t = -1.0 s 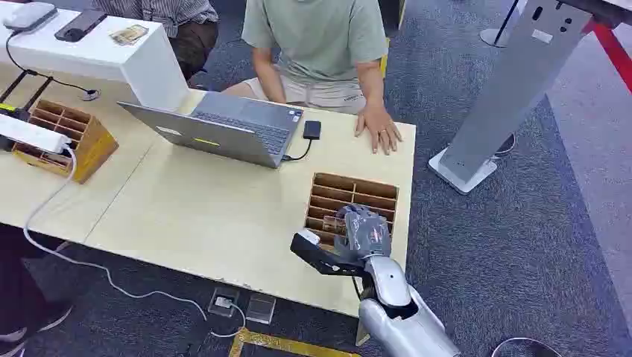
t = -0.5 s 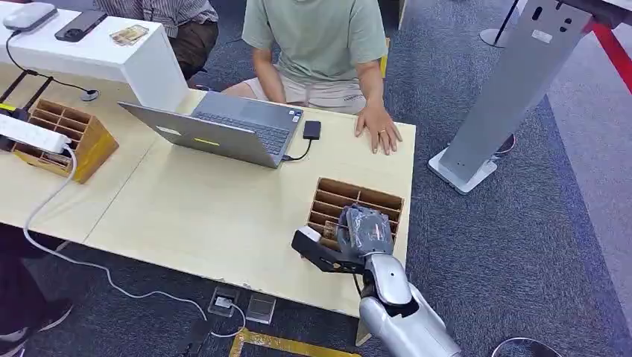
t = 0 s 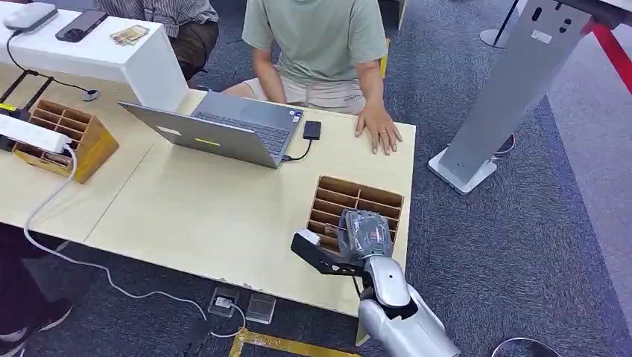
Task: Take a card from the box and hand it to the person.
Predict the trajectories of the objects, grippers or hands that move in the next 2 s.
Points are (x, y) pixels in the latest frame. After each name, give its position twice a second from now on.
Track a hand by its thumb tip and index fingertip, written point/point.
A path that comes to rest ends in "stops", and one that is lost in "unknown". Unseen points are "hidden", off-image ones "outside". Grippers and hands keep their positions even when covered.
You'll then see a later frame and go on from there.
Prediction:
small card: (335, 229) (347, 211) (358, 193) (383, 157) (408, 122)
five-fingered robot hand: (340, 234)/(342, 222) (351, 216)/(353, 205) (362, 198)/(364, 188) (387, 163)/(388, 153) (412, 127)/(411, 118)
human hand: (357, 135)/(374, 153) (356, 126)/(371, 140) (355, 116)/(367, 126) (379, 113)/(383, 123) (403, 109)/(398, 120)

